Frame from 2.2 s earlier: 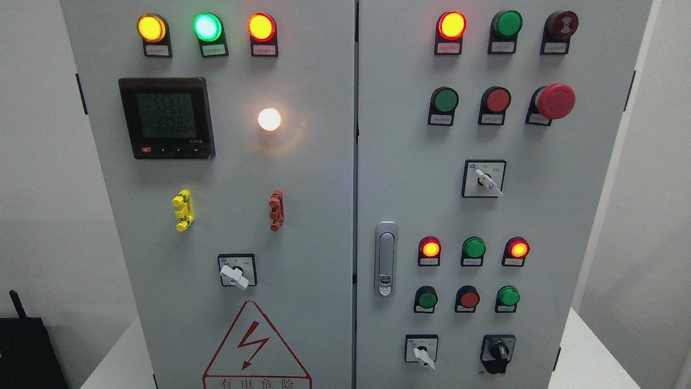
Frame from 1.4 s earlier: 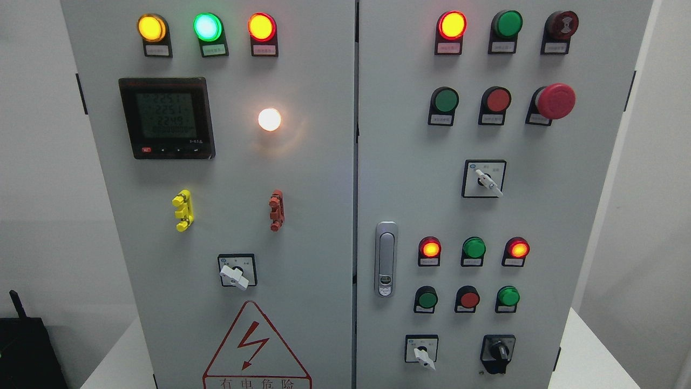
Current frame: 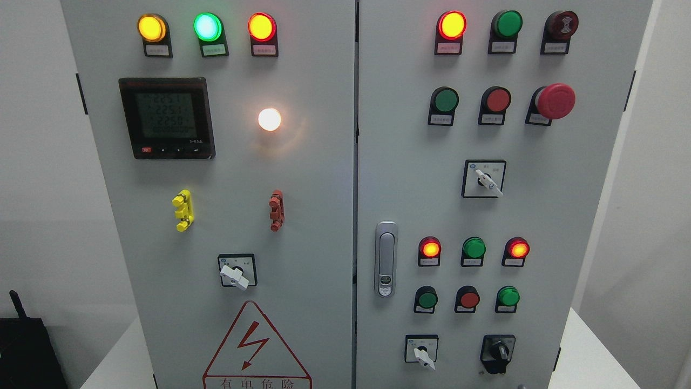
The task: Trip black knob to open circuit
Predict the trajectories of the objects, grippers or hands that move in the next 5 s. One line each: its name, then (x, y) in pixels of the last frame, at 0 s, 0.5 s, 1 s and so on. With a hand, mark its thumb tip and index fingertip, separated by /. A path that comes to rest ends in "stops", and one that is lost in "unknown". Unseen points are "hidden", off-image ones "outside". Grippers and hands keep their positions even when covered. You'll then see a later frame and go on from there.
robot hand: (516, 388)/(520, 386) (514, 388)/(518, 379) (512, 388)/(516, 373) (503, 388)/(508, 367) (501, 388)/(505, 367) (499, 388)/(504, 367) (497, 388)/(502, 368) (495, 388)/(500, 368) stops

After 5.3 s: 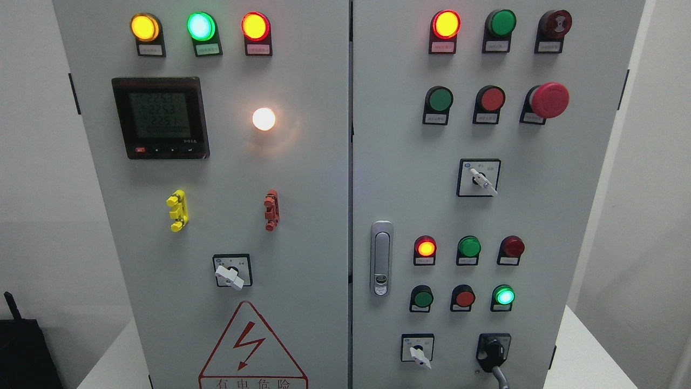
robot hand: (490, 388)/(494, 368) (490, 388)/(494, 368) (490, 388)/(494, 368) (490, 388)/(494, 368) (493, 388)/(497, 368) (495, 388)/(499, 368) (499, 388)/(503, 368) (503, 388)/(506, 367) (508, 388)/(512, 368) (515, 388)/(519, 369) (523, 388)/(527, 379)

